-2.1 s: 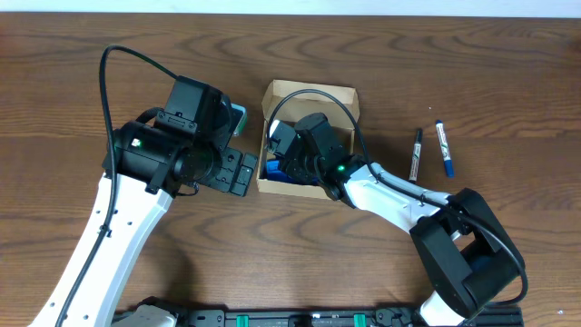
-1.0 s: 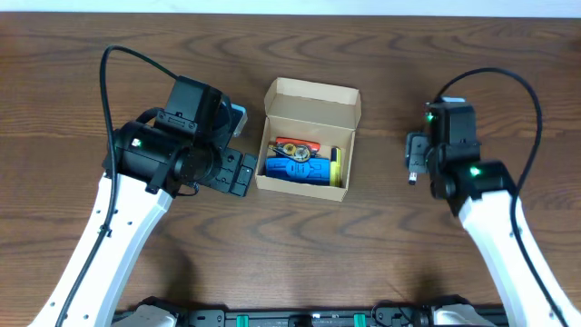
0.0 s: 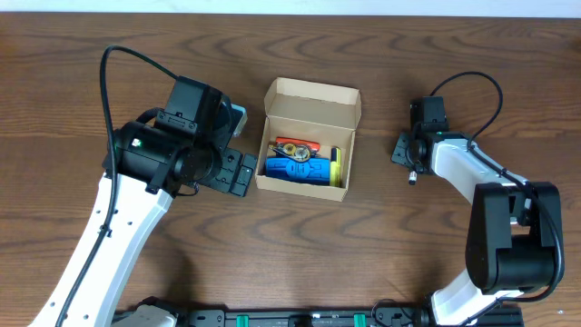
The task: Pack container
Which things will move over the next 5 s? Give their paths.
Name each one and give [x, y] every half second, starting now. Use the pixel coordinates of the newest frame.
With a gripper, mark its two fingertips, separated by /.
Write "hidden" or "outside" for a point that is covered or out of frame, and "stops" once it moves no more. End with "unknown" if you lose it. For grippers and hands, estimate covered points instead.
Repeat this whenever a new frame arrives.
black-capped marker: [416, 156] [410, 154] [414, 134] hidden hidden hidden hidden hidden hidden hidden hidden
robot's right gripper: [402, 153]/[420, 159] [409, 153]/[413, 155] [412, 150]/[415, 151] [363, 99]/[366, 97] [308, 146]/[309, 143] [292, 174]/[292, 171] [292, 185]/[295, 159] [317, 133]/[336, 105] [348, 151]/[372, 149] [348, 158]/[357, 159] [350, 134]/[356, 134]

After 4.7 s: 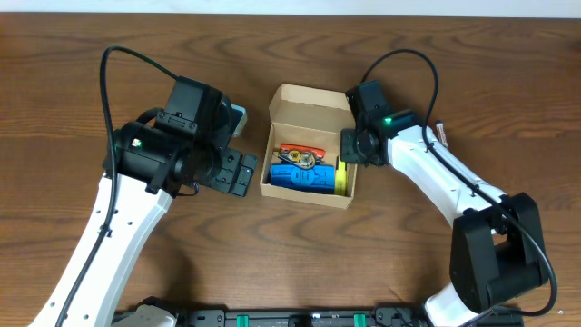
blue-capped marker: [444, 148] [444, 148] hidden [444, 148] [444, 148] [444, 148] [440, 148] [422, 108] [358, 88] [309, 140] [306, 152]
robot's right gripper: [352, 151]/[359, 151] [349, 131]/[356, 130] [343, 126]/[367, 122] [430, 106]/[460, 108] [448, 130]/[473, 133] [433, 145]/[454, 145] [435, 145]/[439, 145] [425, 126]/[427, 126] [350, 92]/[352, 89] [305, 146]/[305, 142] [301, 159]/[301, 156]

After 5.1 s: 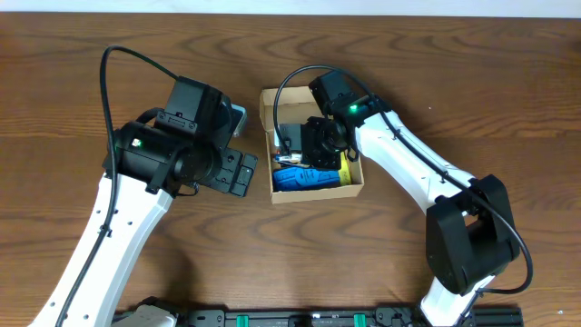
cardboard box with hinged lid: [311, 144] [311, 144] [311, 144] [311, 144] [311, 144] [311, 144] [308, 143] [308, 139] [307, 125] [307, 112] [306, 123]
blue-capped marker: [305, 154] [304, 144] [304, 144] [304, 144] [304, 144] [304, 144] [300, 145] [300, 143] [300, 136] [300, 128] hidden
blue plastic eraser: [306, 175] [306, 175] [306, 175] [306, 175] [306, 175] [306, 175] [304, 176] [303, 174] [301, 166] [298, 158] hidden
robot's left gripper: [207, 157]/[251, 175] [207, 157]/[250, 175] [208, 153]/[252, 171] [202, 105]/[247, 116] [231, 106]/[232, 106] [249, 109]/[250, 109] [252, 117]/[253, 116] [262, 122]/[262, 122] [263, 103]/[263, 102] [264, 92]/[265, 92] [263, 82]/[264, 82]
robot's right gripper: [303, 159]/[303, 155] [301, 164]/[306, 140] [352, 82]/[352, 82] [376, 103]/[376, 103] [366, 105]/[366, 105] [352, 106]/[352, 106] [344, 106]/[344, 106] [342, 107]/[342, 107] [336, 102]/[336, 102] [340, 89]/[340, 89] [344, 77]/[344, 77]

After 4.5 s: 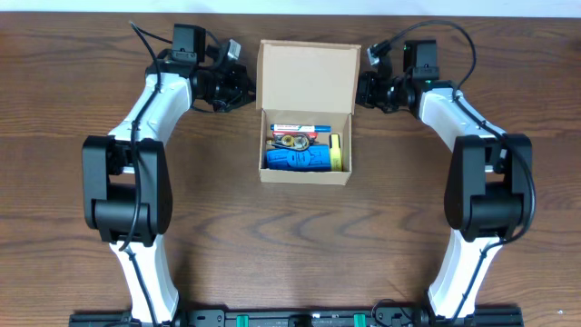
cardboard box with hinged lid: [307, 112] [306, 123] [306, 135] [305, 146] stops
robot's left gripper: [264, 92]/[265, 92] [263, 82]/[264, 82] [263, 132]/[264, 132] [263, 141]/[263, 141] [266, 155]/[267, 155] [264, 151]/[265, 151] [233, 149]/[240, 152] [208, 150]/[254, 168] [185, 155]/[234, 172] [136, 198]/[189, 204] [154, 205]/[201, 208]
robot's right gripper: [340, 89]/[340, 89] [344, 77]/[344, 77] [341, 119]/[341, 119] [337, 144]/[337, 144] [339, 161]/[339, 161] [338, 154]/[338, 154] [351, 129]/[367, 120] [344, 148]/[385, 125] stops

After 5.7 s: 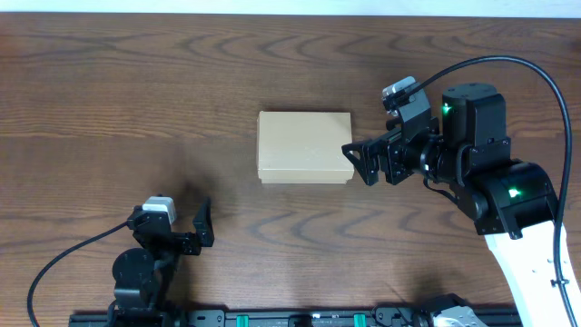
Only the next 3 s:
robot's right gripper: [344, 147]/[385, 125] [344, 147]/[385, 125] [348, 176]/[390, 147] [343, 238]/[378, 202] [344, 248]/[377, 215] stops

